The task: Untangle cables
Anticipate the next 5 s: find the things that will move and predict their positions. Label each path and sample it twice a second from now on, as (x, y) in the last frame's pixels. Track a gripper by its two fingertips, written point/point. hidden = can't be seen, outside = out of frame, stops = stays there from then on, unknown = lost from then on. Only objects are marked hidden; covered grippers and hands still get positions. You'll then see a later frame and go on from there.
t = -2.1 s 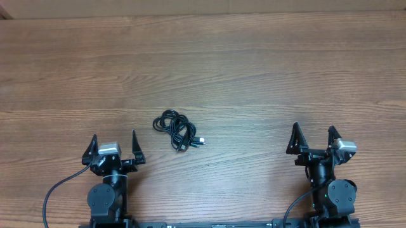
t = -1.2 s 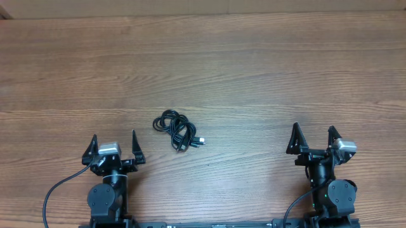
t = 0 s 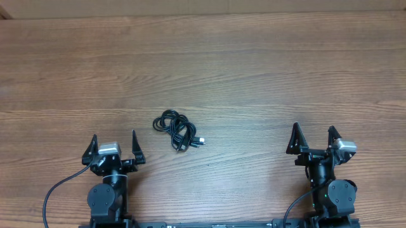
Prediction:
robot's left gripper: (98, 136)/(133, 132) (98, 136)/(133, 132) (98, 136)/(133, 132) (98, 136)/(133, 132) (98, 136)/(133, 132) (98, 136)/(133, 132) (97, 135)/(132, 131) (96, 134)/(131, 130) (96, 134)/(131, 129) (90, 134)/(128, 130) (102, 104)/(140, 108)

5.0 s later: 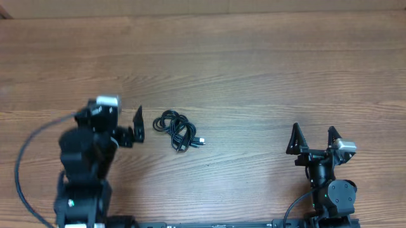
tangled black cables: (178, 130) (178, 130) (178, 130) (178, 130) (178, 130) (176, 130) (178, 126) (193, 115) (204, 102) (209, 91) (226, 94)
robot's left gripper: (102, 104)/(140, 108) (115, 96)/(150, 101) (133, 105)/(164, 110) (136, 119)/(165, 113) (138, 132)/(165, 122) (135, 137)/(163, 128) (149, 129)/(150, 129) (181, 108)/(182, 108) (193, 93)/(193, 94) (190, 68)/(191, 69) (239, 77)/(239, 78)
robot's right gripper: (297, 125)/(329, 128) (297, 125)/(329, 128) (297, 125)/(329, 128) (297, 125)/(329, 128) (298, 125)/(329, 128) (297, 125)/(329, 128) (297, 125)/(329, 128) (297, 125)/(329, 128) (297, 125)/(329, 128) (282, 131)/(310, 128) (288, 152)/(315, 145)

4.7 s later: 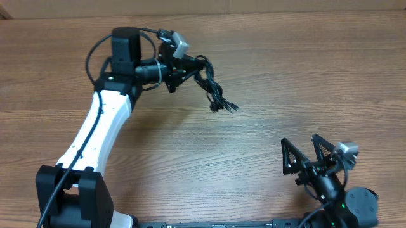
tangled black cables: (213, 85) (234, 100) (256, 115) (264, 124) (265, 124) (263, 119) (268, 119) (277, 120) (286, 129) (282, 129) (275, 121)
robot's left gripper: (201, 65)/(202, 65) (251, 83)/(251, 83) (264, 91)/(264, 92) (272, 95)/(272, 96) (268, 94)/(268, 95) (258, 90)/(258, 91) (261, 96)/(262, 96) (268, 103)/(268, 104) (278, 117)/(278, 118) (278, 114)/(278, 114) (272, 97)/(272, 98)
robot's right gripper: (285, 139)/(312, 135) (287, 149)/(314, 146) (269, 122)/(291, 122) (265, 128)/(266, 127) (266, 127)/(266, 127) (272, 124)/(272, 124) (280, 108)/(280, 108) (291, 98)/(291, 98) (304, 90)/(309, 91) (295, 101)/(326, 109) (286, 145)/(318, 156)

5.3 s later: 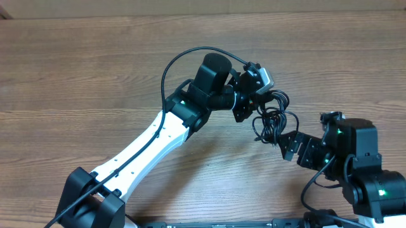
tangled black cables: (273, 118) (271, 116) (269, 115) (262, 112) (263, 115) (265, 120) (273, 126) (280, 128) (287, 129) (285, 124) (262, 111)
robot's left gripper: (272, 97)/(272, 97) (278, 107)/(278, 107) (260, 88)/(260, 88) (257, 91)/(257, 91) (259, 92)/(260, 92) (262, 95)/(262, 95) (270, 106)/(270, 107) (269, 110)/(269, 110) (269, 119)/(269, 120) (264, 119)/(264, 119) (243, 96)/(243, 96)
robot's right gripper: (280, 139)/(309, 147) (275, 135)/(304, 142) (276, 135)/(305, 142) (278, 130)/(308, 135) (270, 134)/(299, 132) (267, 134)/(295, 130) (281, 126)/(313, 129) (300, 124)/(334, 135) (320, 113)/(355, 130) (324, 119)/(361, 137) (278, 139)/(307, 147)

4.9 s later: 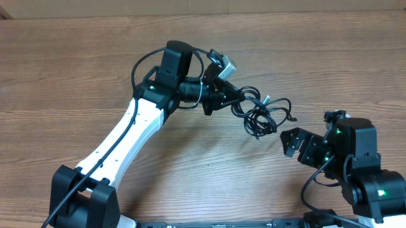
tangled black cables: (261, 113) (265, 101) (263, 107) (261, 111) (256, 96) (256, 97) (255, 99) (275, 89) (292, 99) (301, 105) (295, 107)
robot's left gripper: (244, 97)/(244, 97) (246, 85)/(246, 85) (249, 88)/(249, 89) (247, 93)/(247, 94) (245, 79)/(245, 79) (242, 91)/(242, 92) (244, 79)/(244, 79) (261, 69)/(262, 69) (280, 80)/(280, 80) (287, 90)/(287, 90) (281, 99)/(281, 99)
robot's right gripper: (285, 135)/(316, 146) (274, 136)/(302, 143) (292, 115)/(317, 133) (296, 123)/(324, 143) (272, 111)/(299, 117) (294, 110)/(323, 127) (302, 130)/(331, 151) (290, 122)/(315, 134) (298, 125)/(322, 143) (311, 124)/(337, 146) (317, 125)/(346, 149)

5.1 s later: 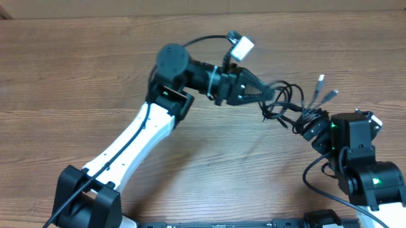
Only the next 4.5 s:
tangled black cables: (294, 108) (273, 97) (239, 84) (209, 76) (236, 92) (253, 95) (238, 86) (217, 79) (210, 79) (229, 90)
robot's left gripper: (271, 94)/(271, 94) (224, 67)/(224, 67) (200, 43)/(200, 43) (203, 42)/(203, 43) (238, 58)/(238, 58) (236, 58)/(236, 58) (185, 36)/(185, 36) (155, 28)/(155, 28) (147, 16)/(147, 16) (198, 32)/(198, 32)
robot's right gripper: (317, 126)/(346, 150) (321, 131)/(350, 157) (286, 126)/(318, 135) (262, 135)/(289, 129) (259, 128)/(286, 127) (279, 125)/(309, 137) (286, 129)/(316, 144) (284, 129)/(314, 144) (250, 133)/(272, 130) (248, 133)/(270, 128)

